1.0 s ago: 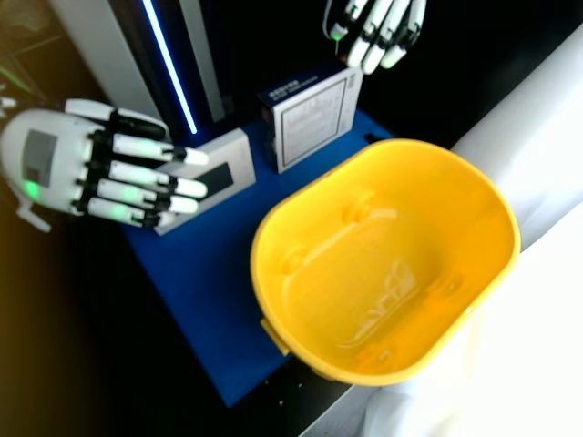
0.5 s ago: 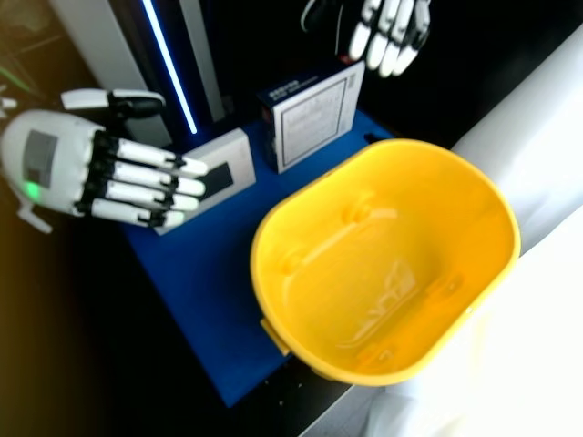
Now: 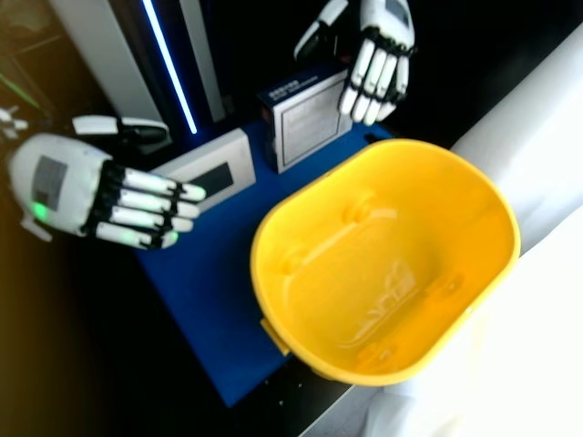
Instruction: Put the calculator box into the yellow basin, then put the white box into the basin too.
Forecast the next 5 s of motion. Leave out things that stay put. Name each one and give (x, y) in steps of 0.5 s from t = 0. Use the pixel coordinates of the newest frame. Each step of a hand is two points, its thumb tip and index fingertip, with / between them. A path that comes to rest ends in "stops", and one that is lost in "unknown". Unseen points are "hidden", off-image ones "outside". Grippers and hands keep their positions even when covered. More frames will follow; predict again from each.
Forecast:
dark blue calculator box: (312, 115) (312, 115) (316, 109) (313, 67) (325, 12) (346, 41) (380, 142) (410, 201) (416, 246) (417, 289) (418, 291)
white box with gray panel: (197, 181) (197, 181) (196, 177) (196, 170) (199, 176) (203, 179) (208, 175) (211, 172) (214, 170) (211, 152) (202, 107)
left robot hand: (168, 133)/(206, 193) (175, 163)/(210, 219) (158, 179)/(194, 208) (158, 173)/(196, 200) (162, 179)/(199, 205) (166, 181)/(204, 206) (173, 179)/(210, 204) (178, 176)/(215, 202) (180, 175)/(218, 200) (175, 158)/(216, 181) (159, 115)/(206, 139)
right robot hand: (297, 57)/(344, 113) (299, 76)/(347, 141) (312, 71)/(332, 107) (328, 33)/(346, 61) (365, 0)/(394, 1) (397, 11)/(429, 24) (400, 71)/(426, 131) (410, 141)/(443, 193) (415, 153)/(508, 212) (411, 131)/(556, 178) outside

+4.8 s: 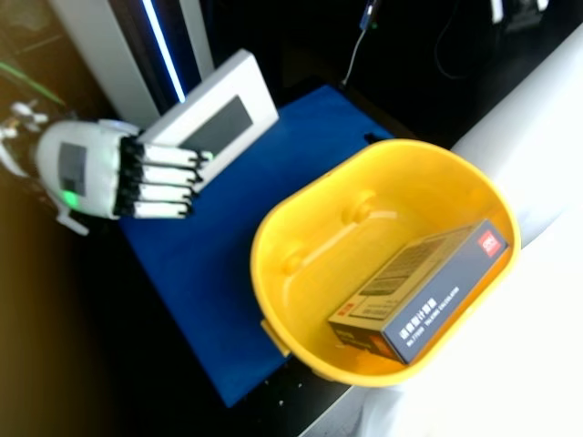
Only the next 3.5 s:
white box with gray panel: (206, 127) (196, 77) (211, 47) (285, 78) (346, 112) (382, 129) (375, 198) (364, 201)
left robot hand: (168, 136)/(211, 157) (146, 84)/(199, 113) (142, 48)/(206, 92) (217, 85)/(289, 124) (293, 129)/(364, 154) (339, 165)/(399, 187) (347, 144)/(470, 195) (325, 123)/(407, 170)

